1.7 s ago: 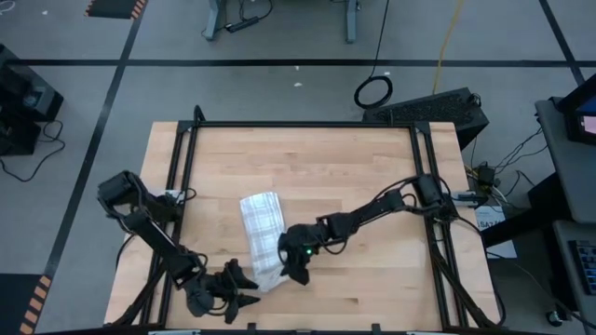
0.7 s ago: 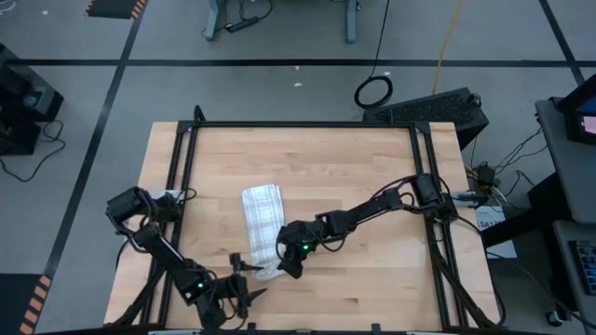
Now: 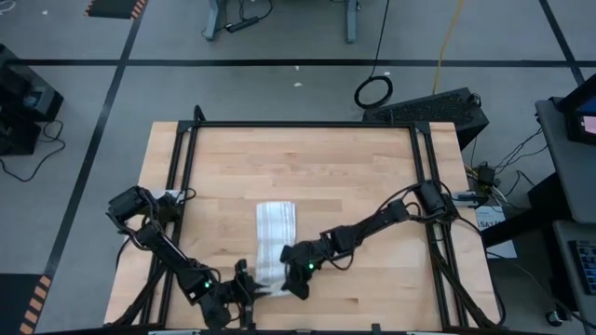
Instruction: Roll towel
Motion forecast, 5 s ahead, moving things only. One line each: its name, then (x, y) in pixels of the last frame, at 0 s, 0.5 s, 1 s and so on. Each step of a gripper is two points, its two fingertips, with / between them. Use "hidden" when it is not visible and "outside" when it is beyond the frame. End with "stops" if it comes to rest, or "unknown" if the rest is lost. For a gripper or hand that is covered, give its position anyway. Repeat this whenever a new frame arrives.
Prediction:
white plaid towel: (277, 248) (276, 248) (275, 248) (274, 248) (270, 245) (269, 245) (269, 245) (269, 244) (267, 241) (264, 238) (262, 234)
robot's left gripper: (269, 291)/(269, 293) (270, 298)/(270, 300) (271, 288)/(271, 289) (269, 282)/(269, 283) (270, 280)/(270, 281) (269, 281)/(269, 282) (270, 279)/(270, 280) (271, 278)/(271, 279) (272, 275)/(273, 276) (271, 272)/(271, 273) (269, 267)/(270, 268)
robot's right gripper: (282, 287)/(282, 287) (290, 312)/(287, 302) (299, 310)/(293, 295) (286, 295)/(280, 281) (284, 286)/(277, 271) (290, 298)/(284, 284) (284, 288)/(279, 273) (287, 294)/(282, 278) (281, 280)/(277, 264) (280, 276)/(275, 259) (283, 269)/(278, 254)

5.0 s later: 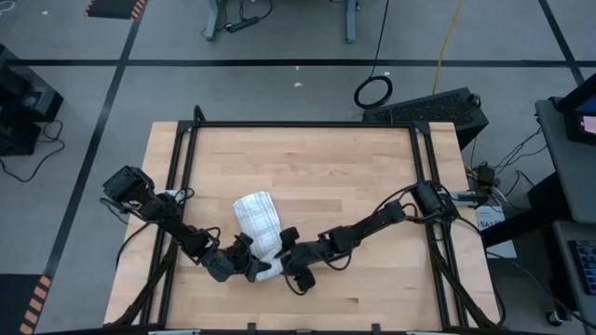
white plaid towel: (262, 234) (266, 239) (270, 241) (272, 241) (274, 240) (277, 243) (273, 254) (275, 261) (279, 268) (282, 273) (281, 273)
robot's left gripper: (269, 267)/(270, 268) (262, 280)/(264, 289) (267, 287)/(266, 307) (277, 274)/(278, 299) (274, 266)/(276, 287) (272, 273)/(272, 279) (271, 286)/(271, 291) (277, 289)/(278, 294) (281, 299)/(282, 303) (284, 305)/(285, 309) (284, 303)/(285, 307)
robot's right gripper: (283, 269)/(278, 254) (289, 273)/(286, 261) (292, 280)/(290, 268) (292, 281)/(290, 269) (291, 282)/(291, 270) (293, 284)/(291, 271) (304, 300)/(300, 281) (295, 299)/(292, 278) (297, 305)/(293, 289) (308, 310)/(301, 290) (298, 311)/(294, 293)

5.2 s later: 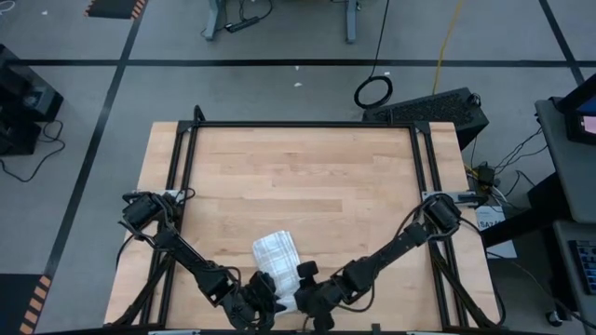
robot's left gripper: (284, 302)/(285, 307) (278, 303)/(279, 313) (271, 295)/(271, 315) (274, 299)/(274, 317) (276, 289)/(275, 305) (278, 291)/(277, 304) (282, 291)/(282, 300) (285, 290)/(286, 298) (287, 289)/(289, 297) (286, 289)/(288, 297) (274, 282)/(275, 304)
robot's right gripper: (298, 308)/(295, 295) (297, 306)/(296, 303) (293, 295)/(293, 292) (288, 294)/(288, 292) (288, 294)/(288, 292) (288, 299)/(288, 292) (305, 297)/(303, 281) (305, 308)/(302, 293) (304, 304)/(299, 284) (301, 299)/(298, 289) (299, 297)/(298, 288)

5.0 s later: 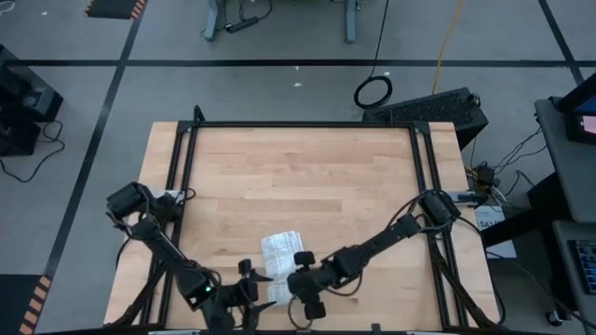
robot's left gripper: (274, 282)/(275, 304) (271, 286)/(272, 307) (278, 285)/(277, 304) (277, 286)/(277, 295) (280, 282)/(281, 291) (282, 281)/(283, 289) (279, 281)/(281, 290) (261, 274)/(264, 290) (273, 278)/(275, 295) (280, 273)/(281, 286) (281, 273)/(281, 294)
robot's right gripper: (299, 297)/(298, 288) (297, 291)/(296, 284) (295, 293)/(295, 286) (293, 293)/(290, 276) (312, 305)/(308, 283) (307, 293)/(302, 273) (304, 289)/(301, 279) (300, 285)/(299, 277) (297, 284)/(297, 276) (297, 287)/(297, 279) (297, 289)/(296, 281)

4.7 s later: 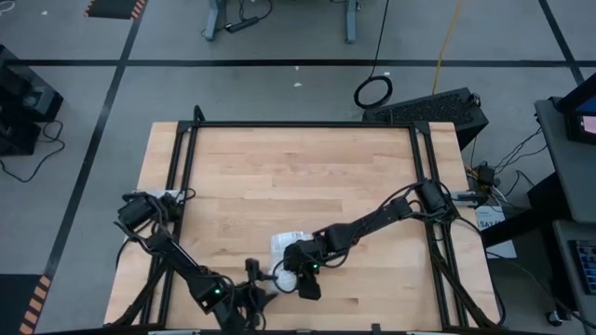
robot's right gripper: (297, 288)/(297, 280) (297, 289)/(296, 280) (302, 283)/(300, 266) (311, 293)/(308, 274) (307, 291)/(301, 274) (298, 296)/(293, 275) (295, 289)/(292, 276) (291, 281)/(291, 272) stops

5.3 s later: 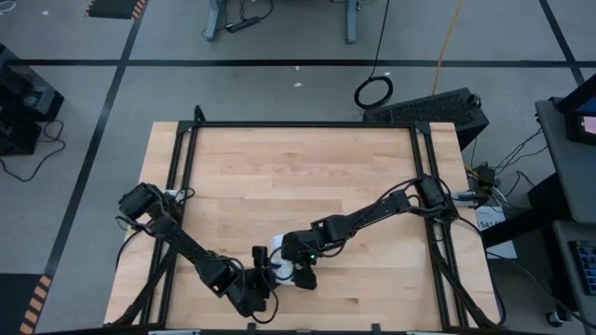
robot's left gripper: (277, 265)/(276, 280) (278, 261)/(278, 276) (283, 258)/(283, 272) (284, 256)/(284, 269) (280, 251)/(280, 265) (266, 247)/(267, 264) (269, 256)/(270, 271) (268, 256)/(269, 271) (264, 257)/(264, 265) (248, 249)/(249, 257) (268, 249)/(270, 266)
robot's right gripper: (292, 280)/(292, 266) (306, 287)/(301, 265) (305, 285)/(305, 263) (304, 274)/(306, 253) (301, 270)/(301, 253) (298, 270)/(299, 254) (295, 270)/(297, 255) (294, 269)/(295, 254) (298, 269)/(296, 252) (300, 266)/(300, 255) (299, 267)/(299, 256)

